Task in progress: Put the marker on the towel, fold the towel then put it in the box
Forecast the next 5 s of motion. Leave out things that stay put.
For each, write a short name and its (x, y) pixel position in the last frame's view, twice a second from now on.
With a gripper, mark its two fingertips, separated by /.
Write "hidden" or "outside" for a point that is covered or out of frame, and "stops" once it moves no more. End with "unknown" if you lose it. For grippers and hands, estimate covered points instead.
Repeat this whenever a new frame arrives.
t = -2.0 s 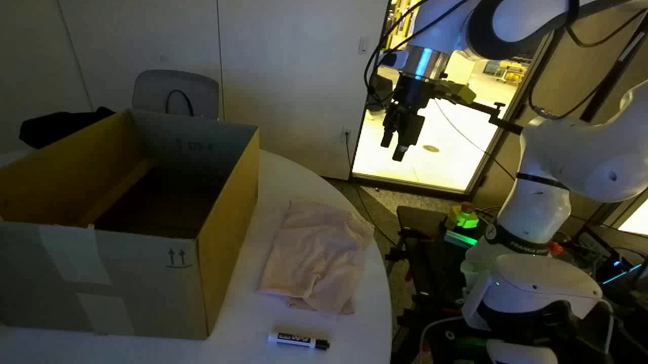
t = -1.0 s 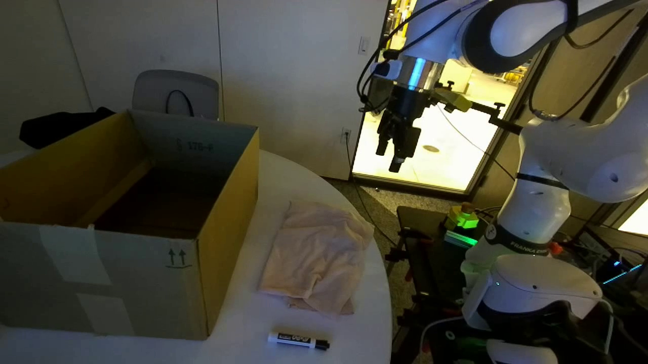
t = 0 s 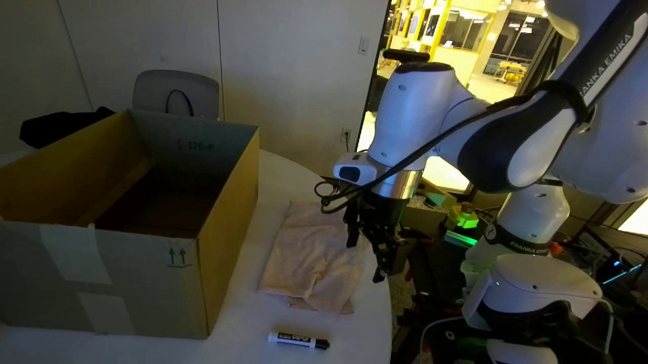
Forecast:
black and white marker: (299, 341) (299, 341) (299, 341) (299, 341) (299, 341) (299, 341) (298, 346) (298, 348) (306, 334) (310, 292) (312, 275)
gripper: (351, 247)/(376, 279) (352, 294)/(385, 334) (335, 333)/outside (315, 343)/outside (305, 340)/outside (299, 330)/outside (299, 340)/outside (299, 343)/(301, 355) (309, 332)/(311, 344) (313, 291)/(314, 301) (315, 253)/(314, 261)

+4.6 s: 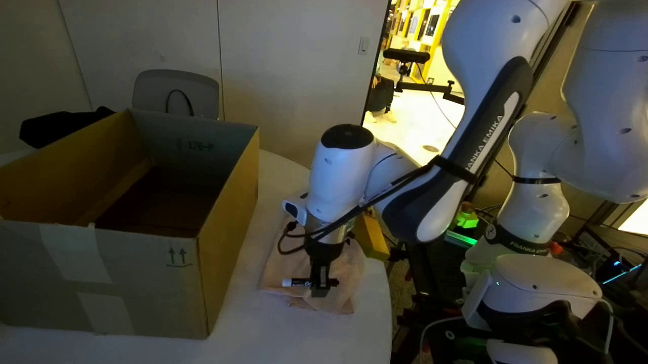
black and white marker: (311, 283) (312, 273) (313, 262) (314, 253) (314, 253) (314, 253) (314, 253) hidden hidden hidden (313, 255)
gripper: (313, 282)/(314, 291) (316, 250)/(315, 257) (321, 251)/(319, 257) (321, 242)/(315, 260) (321, 240)/(313, 266) (321, 261)/(317, 292) (323, 285)/(322, 321) (319, 288)/(317, 323) (314, 294)/(313, 312) (312, 292)/(311, 297) (315, 267)/(314, 271)

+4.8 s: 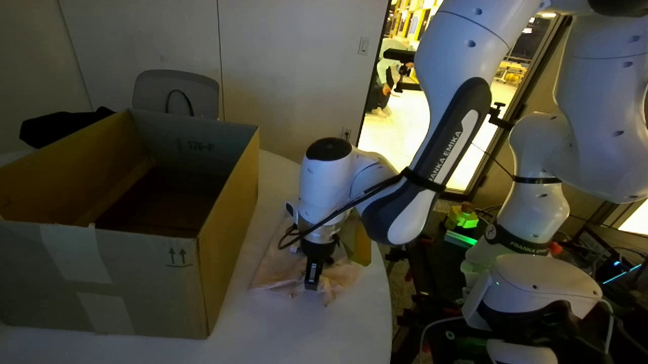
pale pink towel: (313, 254) (316, 248) (318, 241) (321, 236) (321, 236) (321, 236) (321, 236) (318, 228) (311, 223) (306, 221) (303, 219)
gripper: (313, 279)/(312, 284) (317, 247)/(316, 250) (323, 234)/(322, 237) (330, 223)/(323, 236) (335, 202)/(324, 219) (339, 197)/(331, 213) (342, 205)/(337, 221) (333, 210)/(329, 223) (316, 210)/(315, 214) (309, 208)/(309, 208) (304, 201)/(304, 202)

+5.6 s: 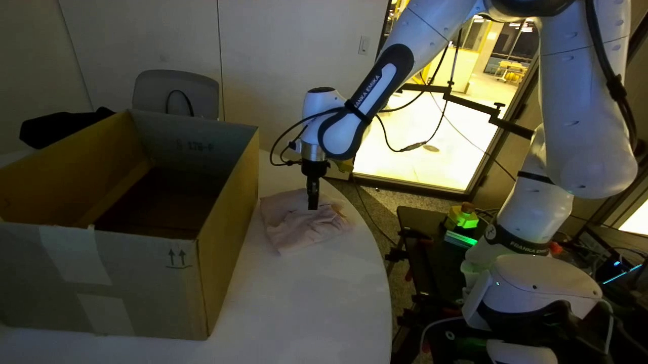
pale pink towel: (305, 220) (308, 230) (313, 237) (315, 241) (315, 241) (315, 241) (315, 241) (315, 240) (316, 240) (319, 236) (322, 224)
gripper: (311, 207)/(311, 207) (320, 227)/(321, 227) (330, 243)/(336, 250) (334, 241)/(349, 260) (328, 233)/(344, 255) (321, 224)/(336, 245) (313, 235)/(327, 255) (312, 238)/(323, 258) (315, 244)/(319, 253) (322, 242)/(322, 242) (324, 227)/(324, 227)

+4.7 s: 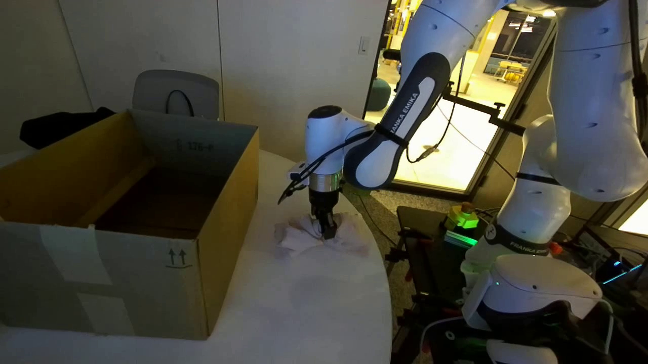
pale pink towel: (321, 234) (323, 215) (329, 192) (319, 175) (303, 162) (283, 152) (248, 154) (227, 160) (211, 163) (197, 165) (189, 164)
gripper: (323, 235)/(323, 235) (326, 218)/(326, 218) (331, 192)/(331, 193) (330, 171)/(330, 171) (316, 158)/(316, 158) (286, 153)/(286, 154) (251, 157)/(251, 157) (233, 161)/(233, 161) (216, 163)/(216, 164) (200, 168)/(200, 168) (193, 169)/(193, 169)

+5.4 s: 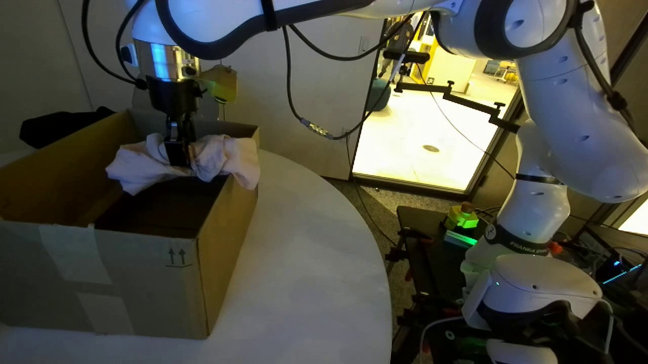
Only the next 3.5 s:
pale pink towel: (184, 163) (162, 165) (147, 169) (151, 193) (155, 237) stops
gripper: (187, 167)/(187, 167) (164, 161)/(164, 161) (150, 165)/(150, 165) (158, 166)/(153, 173) (165, 153)/(149, 174) (176, 125)/(157, 148) (212, 104)/(197, 125) (268, 108)/(261, 125)

